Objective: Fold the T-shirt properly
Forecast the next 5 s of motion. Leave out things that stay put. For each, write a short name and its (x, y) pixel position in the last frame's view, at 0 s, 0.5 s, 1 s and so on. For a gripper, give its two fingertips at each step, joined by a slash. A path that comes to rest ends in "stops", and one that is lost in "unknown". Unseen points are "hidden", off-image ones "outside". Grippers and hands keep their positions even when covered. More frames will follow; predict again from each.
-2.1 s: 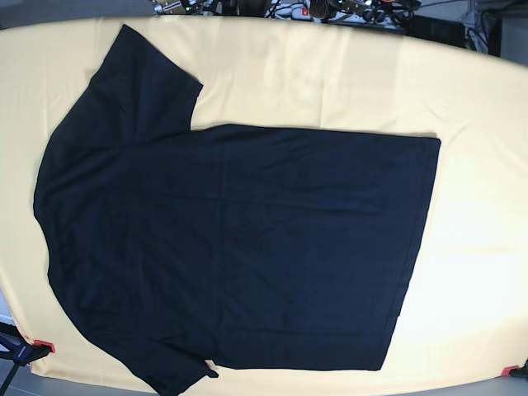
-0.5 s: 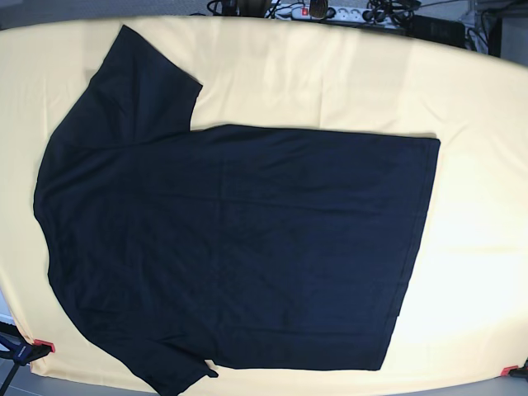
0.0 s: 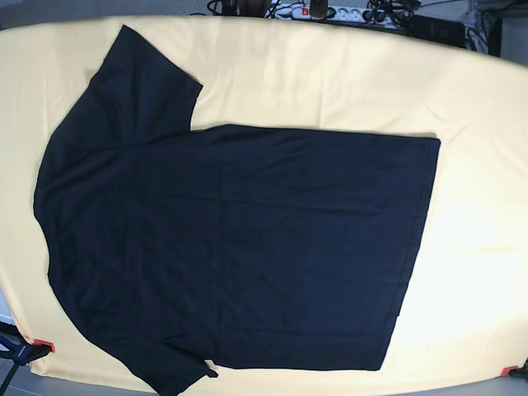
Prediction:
robot's left gripper: outside outside (406, 20)/(405, 19) (430, 88)/(430, 88) (431, 149)/(423, 119) (426, 139)/(425, 109) (402, 162)/(401, 133) (396, 145)/(396, 144) (393, 140)/(393, 138) stops
robot's right gripper: outside outside outside (58, 56)/(56, 57) (83, 88)/(82, 89) (84, 87)/(82, 88) (84, 87)/(83, 87) (109, 75)/(90, 87) (120, 85)/(97, 101) (116, 86)/(94, 102) (109, 96)/(107, 97)

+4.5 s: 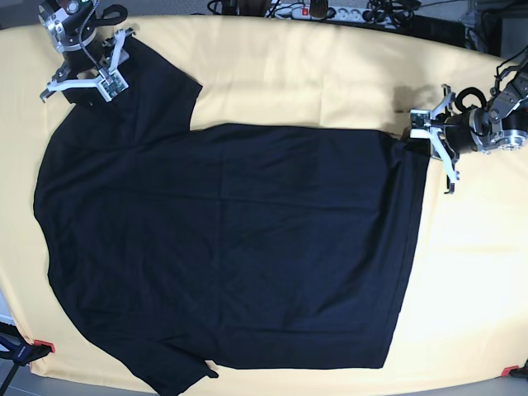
dark navy T-shirt: (218, 230) (217, 226) (216, 223) (212, 206) (208, 180) (204, 173) (203, 192) (203, 206) (204, 214) (204, 217) (203, 219)
robot's left gripper: (394, 140)/(394, 138) (394, 140)/(394, 138) (390, 141)/(390, 140) (402, 97)/(403, 95) (410, 69)/(410, 68) (406, 69)/(406, 68) (399, 141)/(399, 139) (392, 161)/(392, 160) (391, 192)/(391, 190) (374, 192)/(373, 190) (383, 201)/(383, 200)
robot's right gripper: (116, 86)/(94, 102) (109, 96)/(107, 97) (92, 102)/(90, 103) (77, 65)/(75, 67) (66, 21)/(64, 22) (61, 37)/(59, 39) (72, 113)/(70, 114) (77, 158)/(75, 160) (67, 181)/(65, 183) (70, 197)/(69, 199) (70, 207)/(68, 208)

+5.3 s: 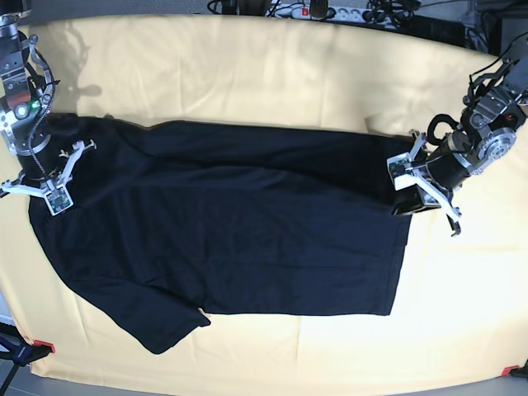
robot's left gripper: (383, 210)/(382, 207) (393, 217)/(391, 216) (371, 193)/(369, 191) (409, 232)/(392, 215) (425, 227)/(410, 207) (400, 172)/(394, 145) (394, 152)/(393, 127) (396, 168)/(393, 143) (388, 160)/(387, 153) (389, 164)/(388, 161) (389, 163)/(388, 161)
robot's right gripper: (66, 212)/(63, 214) (53, 207)/(51, 207) (87, 178)/(85, 179) (89, 178)/(84, 181) (98, 172)/(83, 181) (111, 152)/(92, 165) (111, 136)/(93, 148) (111, 136)/(93, 149) (112, 136)/(93, 149) (96, 133)/(79, 147) (96, 111)/(79, 128)

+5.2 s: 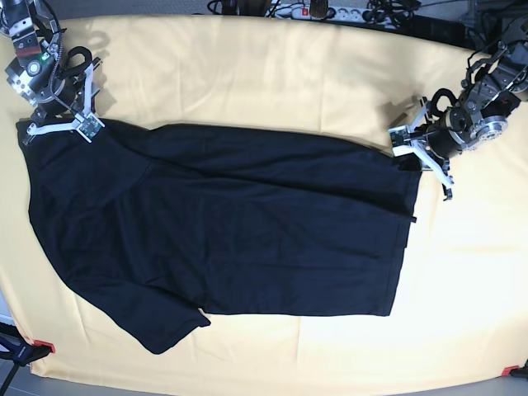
dark navy T-shirt: (204, 219) (203, 222) (201, 223) (200, 213) (202, 194) (204, 180) (206, 168) (209, 151) (211, 137) (212, 132) (212, 133)
robot's left gripper: (388, 164)/(388, 161) (390, 163)/(390, 161) (390, 167)/(390, 165) (393, 159)/(393, 157) (401, 123)/(401, 120) (405, 100)/(405, 98) (408, 97)/(408, 94) (421, 77)/(422, 75) (425, 53)/(426, 51) (426, 45)/(427, 42) (441, 102)/(444, 71)
robot's right gripper: (94, 114)/(77, 132) (84, 125)/(70, 139) (67, 132)/(65, 133) (61, 134)/(59, 136) (65, 98)/(63, 100) (68, 86)/(66, 88) (68, 65)/(66, 67) (68, 58)/(66, 60) (71, 34)/(69, 36) (71, 33)/(64, 39) (32, 72)/(10, 88)

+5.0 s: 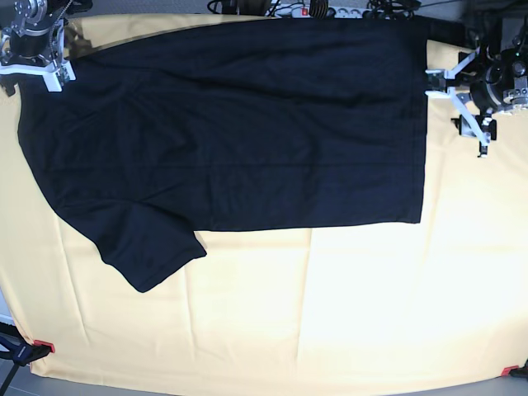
robot's left gripper: (443, 110)/(444, 79) (444, 114)/(445, 84) (449, 137)/(447, 119) (454, 193)/(453, 192) (481, 235)/(481, 235) (431, 230)/(431, 230) (443, 220)/(420, 218) (423, 222)/(401, 222) (405, 219)/(385, 217) (394, 218)/(393, 218) (396, 215)/(395, 214)
robot's right gripper: (30, 74)/(8, 90) (68, 25)/(46, 43) (5, 44)/outside outside outside outside outside outside outside outside (13, 172)/(12, 172)

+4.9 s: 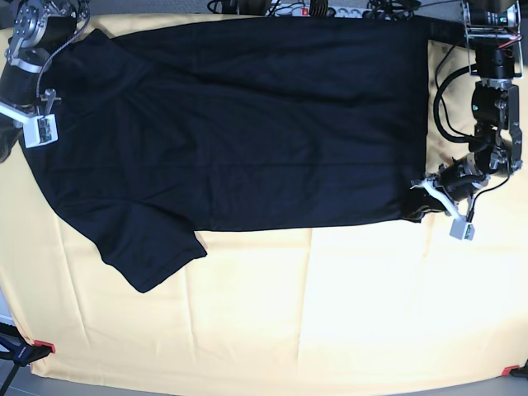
dark navy T-shirt: (211, 131) (211, 131) (211, 131) (211, 131) (211, 131) (211, 131) (214, 132) (232, 158) (230, 154) (229, 150) (228, 146)
robot's left gripper: (396, 215)/(395, 214) (396, 213)/(395, 213) (396, 213)/(395, 212) (396, 212)/(395, 212) (396, 212)/(395, 212) (396, 212)/(395, 212) (399, 221)/(397, 221) (412, 269)/(411, 269) (381, 243)/(380, 243) (389, 230)/(388, 230) (395, 226)/(395, 225)
robot's right gripper: outside (54, 232)/(53, 232) (90, 263)/(89, 263) (116, 263)/(99, 257) (136, 266)/(116, 261) (123, 259)/(109, 257) (130, 268)/(128, 268) (114, 296)/(113, 296) (116, 296)/(115, 297) (92, 270)/(91, 270) (112, 240)/(110, 241)

